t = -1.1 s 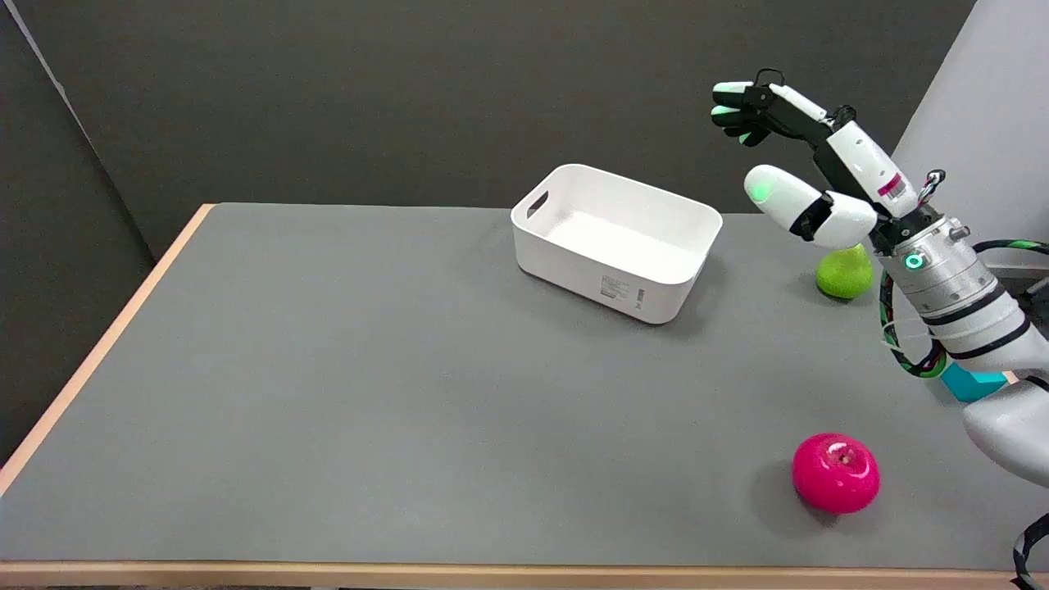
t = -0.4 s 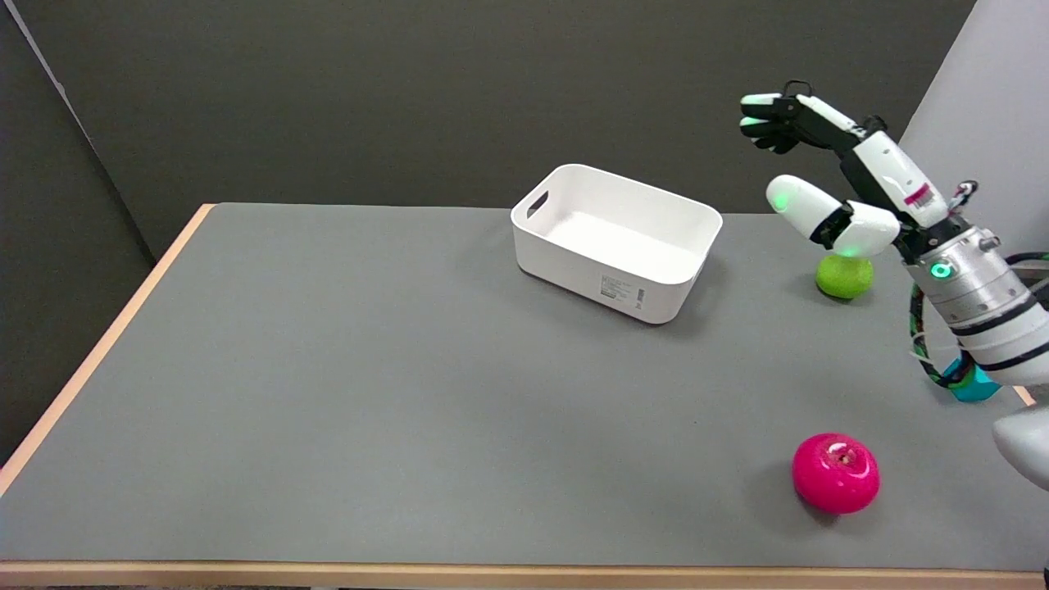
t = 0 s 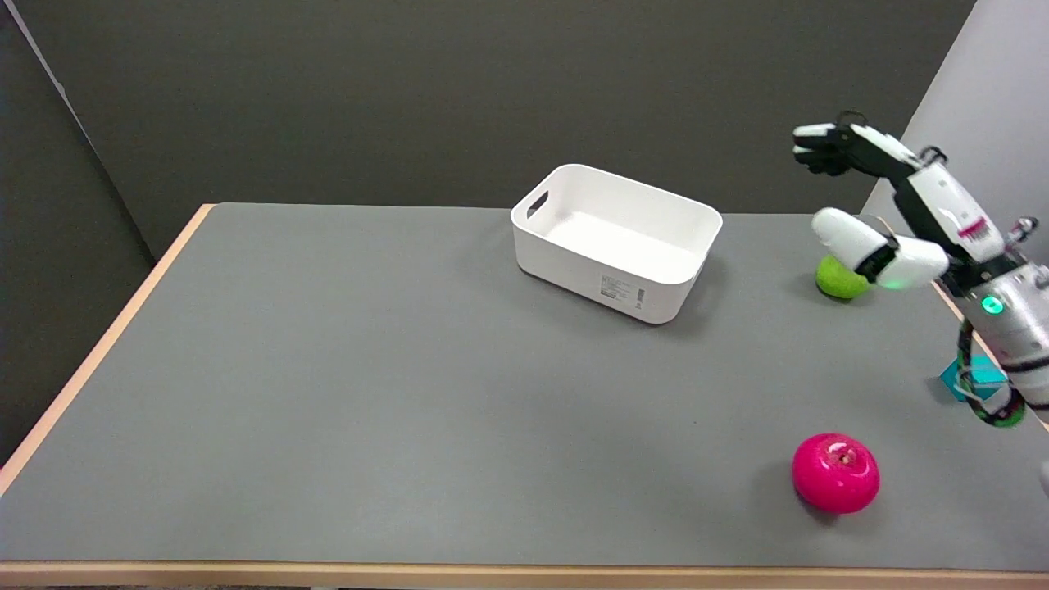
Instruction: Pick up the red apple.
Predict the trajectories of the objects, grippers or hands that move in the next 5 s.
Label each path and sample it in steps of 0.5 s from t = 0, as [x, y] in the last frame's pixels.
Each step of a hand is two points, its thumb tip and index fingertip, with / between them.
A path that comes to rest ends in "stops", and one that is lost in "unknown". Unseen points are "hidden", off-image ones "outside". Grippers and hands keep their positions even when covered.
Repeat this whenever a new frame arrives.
white five-fingered robot hand: [816, 221]/[795, 136] [877, 313]/[851, 219] [902, 420]/[870, 316] [882, 448]/[861, 342] [862, 476]/[853, 367] [837, 497]/[831, 385] [811, 508]/[804, 397] [793, 501]/[787, 398] [792, 492]/[788, 397] [794, 487]/[794, 398] [796, 490]/[797, 412]

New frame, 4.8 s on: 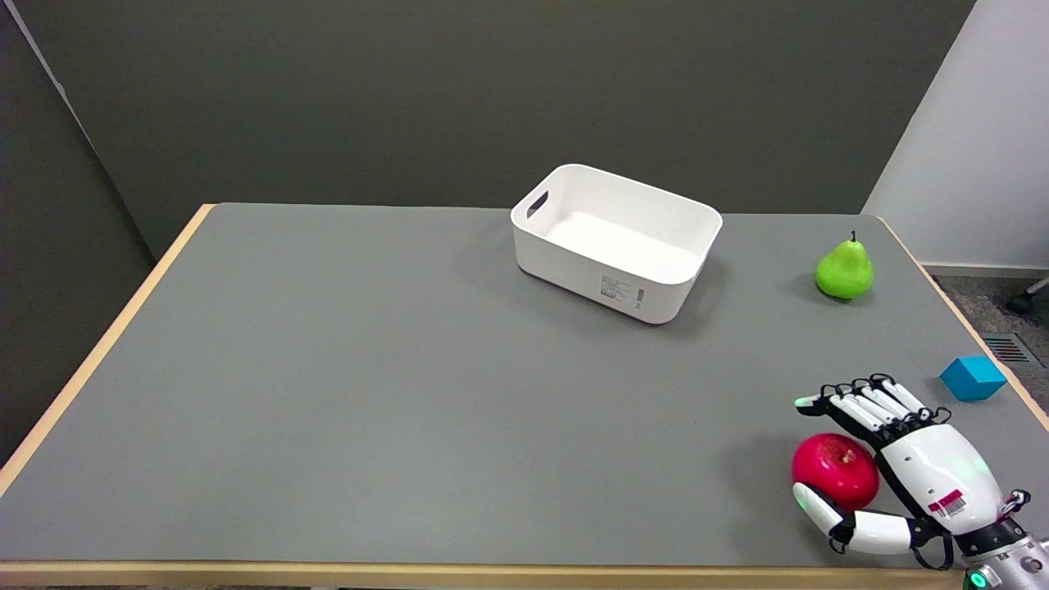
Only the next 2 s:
red apple: [836, 474] [837, 477] [838, 468] [838, 441] [838, 415]
white five-fingered robot hand: [797, 488]/[797, 405] [796, 494]/[798, 423] [792, 487]/[800, 423] [784, 463]/[805, 394] [777, 439]/[810, 365]

